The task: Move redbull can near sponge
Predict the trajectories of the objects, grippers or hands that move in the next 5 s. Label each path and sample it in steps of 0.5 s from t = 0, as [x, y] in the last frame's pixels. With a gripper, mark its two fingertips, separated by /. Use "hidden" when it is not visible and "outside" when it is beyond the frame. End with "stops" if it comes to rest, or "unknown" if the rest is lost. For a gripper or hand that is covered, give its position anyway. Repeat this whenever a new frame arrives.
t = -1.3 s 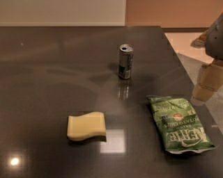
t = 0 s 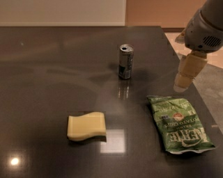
redbull can: [126, 62] [126, 62] [126, 62] [126, 62] [126, 62] [126, 62] [126, 62] [126, 62] [124, 63] [117, 70] [111, 78]
robot gripper: [179, 90]/[176, 41] [170, 85]/[170, 40] [161, 81]/[164, 40] [149, 76]/[154, 39] [136, 71]/[144, 39] [130, 70]/[137, 40] [124, 68]/[128, 44] [123, 65]/[126, 50] [122, 65]/[124, 52] [115, 72]/[117, 58] [109, 81]/[110, 65]

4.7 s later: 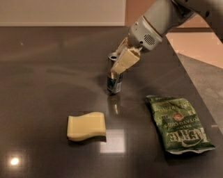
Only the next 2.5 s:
redbull can: [115, 73] [109, 81] [103, 90] stops
robot gripper: [113, 75]/[114, 60] [107, 84]/[107, 67] [101, 93]/[101, 74] [102, 96]/[99, 71] [103, 100]/[97, 68] [103, 102]/[95, 66]

